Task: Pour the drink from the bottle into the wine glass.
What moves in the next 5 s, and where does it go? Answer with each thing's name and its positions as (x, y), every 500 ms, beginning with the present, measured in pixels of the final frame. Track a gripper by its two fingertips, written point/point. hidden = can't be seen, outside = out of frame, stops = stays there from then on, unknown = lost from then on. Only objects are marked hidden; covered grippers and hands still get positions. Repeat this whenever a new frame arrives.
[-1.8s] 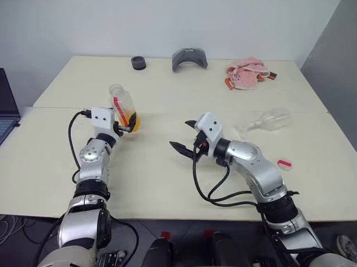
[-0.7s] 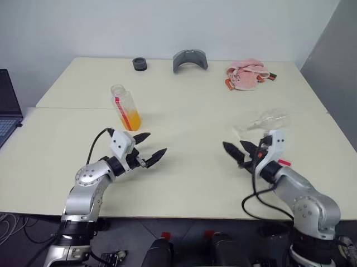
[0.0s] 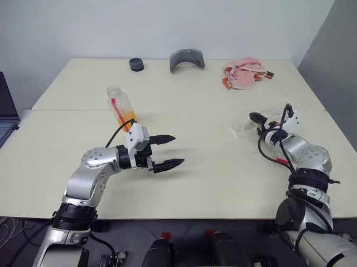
clear wine glass: (263, 121) (261, 120) (258, 100) (250, 113) (227, 108) (189, 112) (191, 112) (191, 112) (194, 112) stops
left gripper: (176, 138)/(185, 160) (177, 139)/(185, 161) (175, 139)/(185, 160) (170, 144)/(180, 163) (144, 135)/(160, 148) (141, 135)/(158, 147) (143, 132)/(161, 145) (132, 133)/(152, 144) (111, 134)/(133, 139) (109, 119)/(131, 126) (115, 109)/(136, 115)
right gripper: (249, 114)/(263, 117) (250, 116)/(265, 113) (247, 108)/(254, 110) (240, 122)/(245, 123) (215, 116)/(223, 117) (185, 123)/(191, 121) (182, 125)/(196, 120) (184, 138)/(201, 125) (192, 157)/(205, 139) (186, 162)/(198, 141) (186, 160)/(197, 138)

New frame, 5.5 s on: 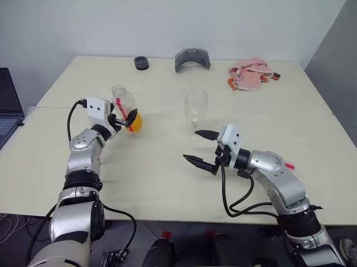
clear bottle with orange drink: (127, 109) (129, 107) (163, 76) (173, 74) (176, 74) (175, 71) (176, 69) (176, 66) (175, 61) (171, 60) (170, 57)
left gripper: (115, 103)/(137, 108) (119, 102)/(137, 105) (157, 75)/(172, 82) (172, 65)/(178, 82) (179, 65)/(178, 84) (179, 61)/(178, 81) (180, 59)/(178, 79) (182, 55)/(179, 76) (181, 50)/(178, 71) (176, 51)/(174, 71) (176, 47)/(173, 68)
right gripper: (183, 155)/(195, 132) (183, 154)/(195, 131) (201, 126)/(220, 108) (203, 118)/(224, 103) (204, 118)/(225, 103) (207, 119)/(228, 104) (215, 123)/(235, 104) (222, 123)/(239, 104) (221, 123)/(239, 105) (219, 127)/(236, 108) (219, 127)/(235, 108)

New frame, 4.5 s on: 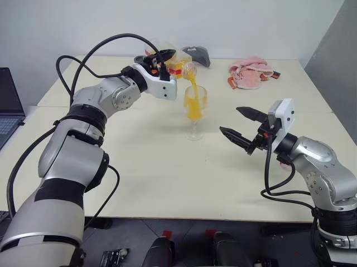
clear bottle with orange drink: (171, 60) (170, 57) (169, 56) (169, 54) (169, 56) (165, 62) (135, 81) (102, 106) (99, 110) (96, 113) (94, 115)
left gripper: (176, 51)/(174, 71) (176, 47)/(173, 68) (175, 46)/(173, 67) (175, 45)/(173, 66) (175, 46)/(173, 67) (164, 54)/(170, 69) (126, 77)/(144, 82) (91, 103)/(110, 104) (88, 107)/(110, 110) (85, 112)/(110, 115) (88, 121)/(114, 125)
right gripper: (219, 127)/(236, 108) (219, 127)/(235, 108) (218, 128)/(234, 110) (217, 129)/(233, 111) (217, 130)/(233, 111) (214, 130)/(231, 111) (192, 135)/(207, 112) (163, 143)/(176, 117) (161, 144)/(173, 118) (159, 145)/(171, 120) (169, 149)/(181, 126)

